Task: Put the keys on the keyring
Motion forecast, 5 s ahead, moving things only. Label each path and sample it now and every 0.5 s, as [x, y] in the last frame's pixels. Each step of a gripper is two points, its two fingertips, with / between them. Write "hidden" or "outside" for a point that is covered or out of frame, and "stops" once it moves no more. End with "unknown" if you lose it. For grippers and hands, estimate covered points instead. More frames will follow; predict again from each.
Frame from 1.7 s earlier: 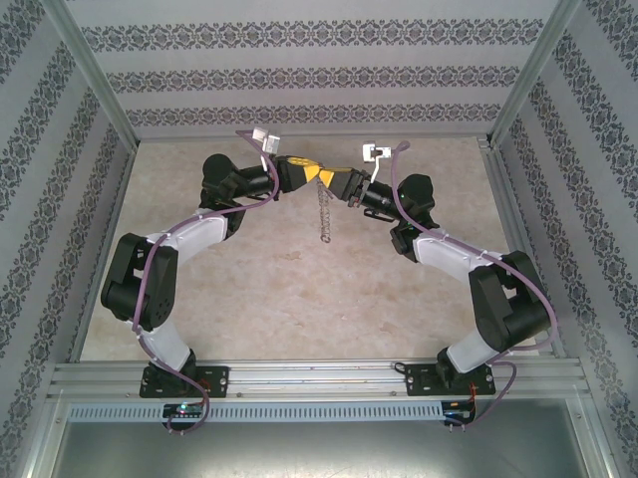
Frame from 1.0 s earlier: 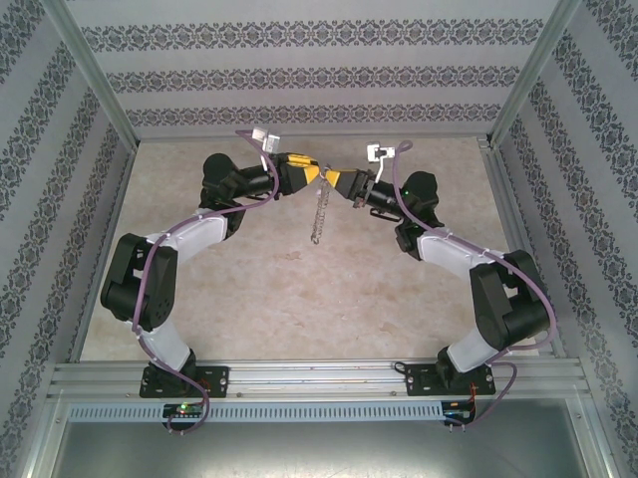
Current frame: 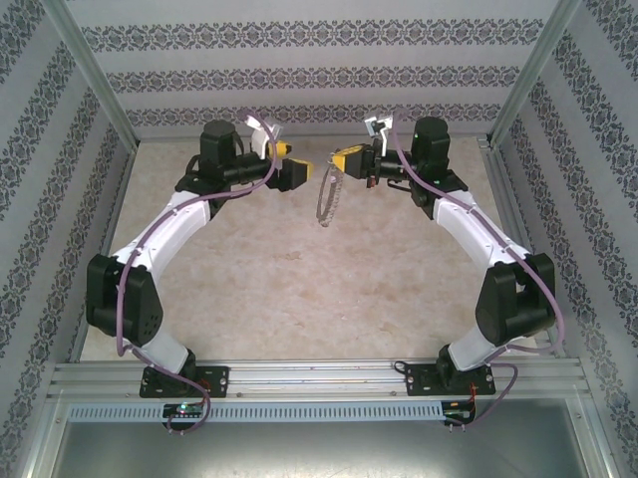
metal key organizer with small rings: [329, 192] [326, 192] [323, 192] [323, 201] [310, 206] [313, 207] [315, 207] [314, 205] [315, 197] stops
key with pink tag: [333, 178] [330, 179] [327, 179] [325, 186] stops
robot's left gripper: [292, 149]/[311, 166] [280, 133]/[301, 149] [294, 137]/[305, 150] [301, 156]/[305, 162] [307, 163]/[310, 168] [312, 167]/[314, 171] [313, 171]/[313, 171] [313, 183]/[313, 183] [314, 167]/[314, 167] stops
robot's right gripper: [334, 159]/[334, 159] [330, 157]/[330, 157] [325, 163]/[326, 162] [321, 170]/[321, 170] [317, 171]/[317, 171] [316, 171]/[316, 171] [315, 172]/[315, 172] [327, 175]/[330, 171] [328, 190]/[336, 184] [318, 198]/[327, 189] [318, 194]/[329, 184]

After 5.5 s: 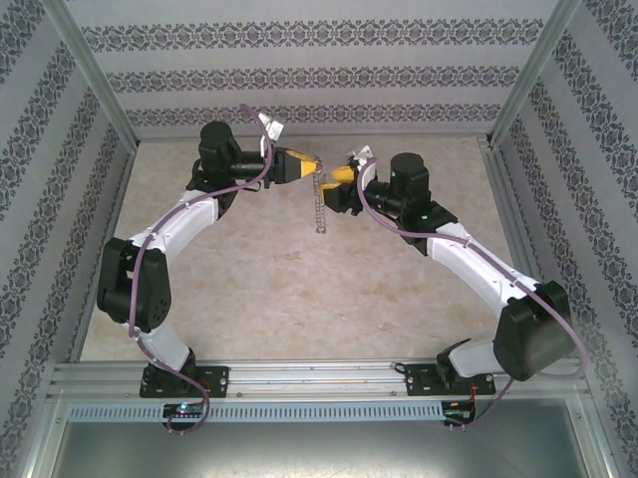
key with pink tag: [322, 179] [321, 186] [318, 186] [317, 185] [316, 183] [315, 182] [313, 184] [310, 184] [315, 184] [323, 183] [328, 182]
robot's right gripper: [319, 188]/[331, 176] [316, 185]/[324, 177] [316, 190]/[321, 184] [315, 192]/[317, 189] [316, 191]/[316, 190] [311, 192]/[311, 191] [309, 191]/[309, 191] [312, 188]/[312, 188] [310, 189]/[310, 189] [332, 194]/[337, 190] [344, 174]/[350, 170]

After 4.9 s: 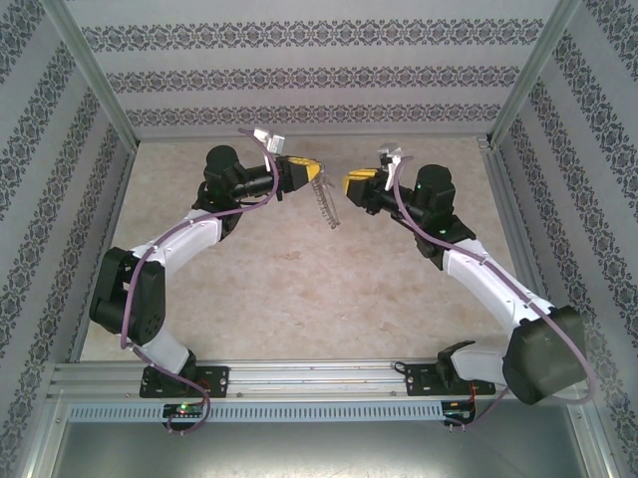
metal key organizer with small rings: [325, 196] [319, 199] [322, 198] [324, 197] [322, 201] [322, 200] [330, 193] [325, 203] [321, 209] [326, 206] [326, 205]
robot's left gripper: [318, 167]/[318, 167] [318, 164]/[318, 164] [319, 165]/[319, 165] [319, 166]/[319, 166] [319, 166]/[319, 166] [319, 165]/[319, 166] [319, 162]/[324, 172] [316, 166]/[319, 176] [317, 171]/[320, 179] [320, 172]/[322, 179] [325, 174]/[326, 179]
robot's right gripper: [344, 179]/[350, 175] [340, 161]/[345, 159] [326, 163]/[328, 161] [323, 163]/[325, 162] [323, 163]/[324, 162] [324, 164]/[324, 164] [333, 160]/[333, 160] [330, 169]/[330, 169] [329, 173]/[329, 173] stops

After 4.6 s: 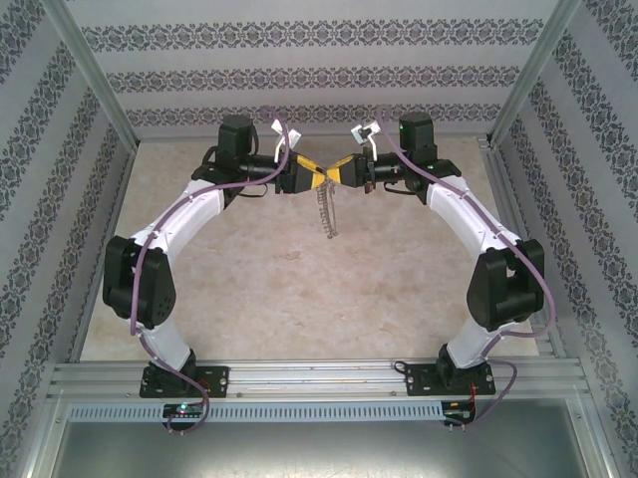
metal key organizer with small rings: [327, 205] [325, 205] [326, 206] [327, 208] [326, 209] [324, 208] [330, 220] [327, 214] [324, 214] [322, 214] [325, 207]
key with pink tag: [332, 189] [330, 190] [330, 190] [330, 191] [330, 192] [327, 192] [326, 204] [324, 200] stops
robot's left gripper: [322, 172]/[324, 179] [326, 173]/[326, 177] [326, 175]/[326, 177] [326, 175]/[326, 178] [326, 177]/[326, 177] [322, 179]/[322, 179] [325, 187]/[325, 187] [324, 184]/[324, 185] [324, 180]/[324, 180] stops
robot's right gripper: [329, 174]/[329, 173] [328, 174]/[328, 174] [328, 174]/[328, 174] [328, 173]/[328, 173] [328, 174]/[328, 174] [324, 175]/[325, 174] [337, 170]/[341, 165] [344, 182]/[350, 178] [330, 194]/[336, 189] [331, 202]/[337, 195] [321, 202]/[327, 195]

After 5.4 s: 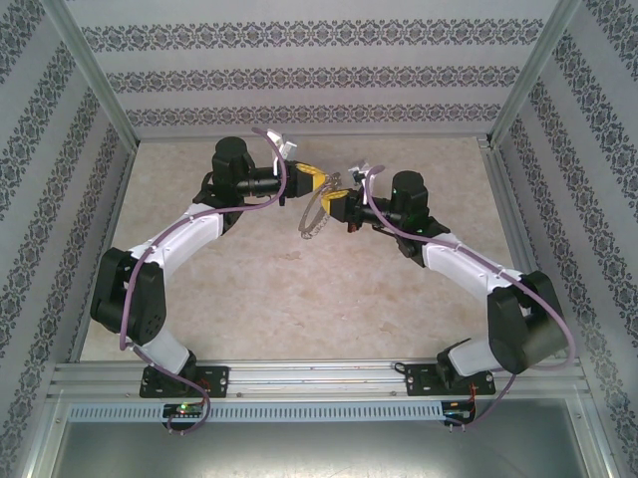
metal key organizer with small rings: [319, 207] [322, 208] [322, 202] [318, 208] [311, 226] [305, 242] stops
key with pink tag: [327, 197] [327, 195] [327, 192] [323, 193] [305, 215] [289, 235] [286, 242] [286, 242] hidden hidden hidden
robot's left gripper: [324, 177]/[324, 177] [324, 175]/[324, 175] [324, 174]/[324, 174] [324, 174]/[324, 174] [324, 174]/[324, 174] [324, 171]/[324, 171] [306, 165]/[310, 169] [251, 165]/[274, 165] [223, 163]/[248, 153] stops
robot's right gripper: [322, 201]/[322, 201] [323, 205]/[329, 199] [322, 202]/[330, 195] [324, 200]/[324, 199] [318, 207]/[319, 207] [319, 209]/[320, 208] [320, 210]/[323, 209] [286, 222]/[294, 218] [270, 237]/[277, 232] [273, 244]/[281, 239] [279, 237]/[287, 232]

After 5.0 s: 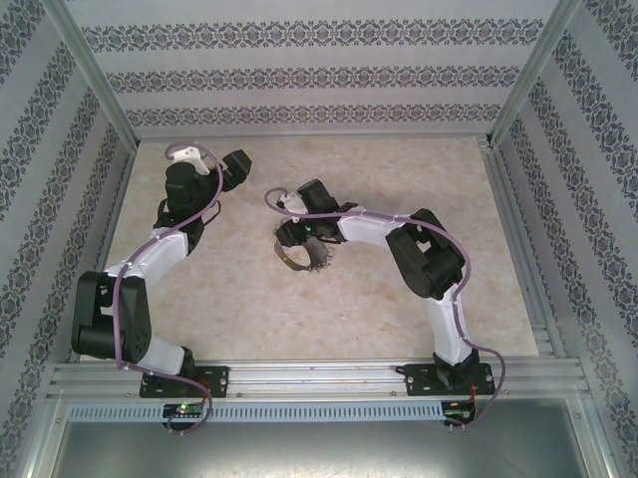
metal key organizer with small rings: [303, 246] [303, 246] [303, 246] [302, 246] [305, 248] [314, 239] [329, 216] [329, 199] [326, 203] [327, 214] [327, 217]
key with pink tag: hidden hidden hidden [286, 243] [289, 244] [305, 227] [331, 203] [342, 194] [341, 198] [340, 203] [340, 204]
robot's left gripper: [221, 165]/[245, 153] [222, 164]/[245, 152] [222, 164]/[245, 152] [220, 164]/[243, 151] [220, 164]/[242, 151] [233, 155]/[252, 149] [288, 161]/[297, 162] [325, 179]/[331, 185] [331, 181]/[336, 186] [333, 183]/[337, 187] [334, 186]/[337, 188]
robot's right gripper: [279, 237]/[287, 231] [276, 228]/[284, 222] [277, 237]/[284, 231] [278, 236]/[282, 233] [281, 234]/[281, 234] [298, 214]/[299, 214] [331, 191]/[332, 191] [347, 187]/[347, 187] [342, 190]/[342, 190] stops

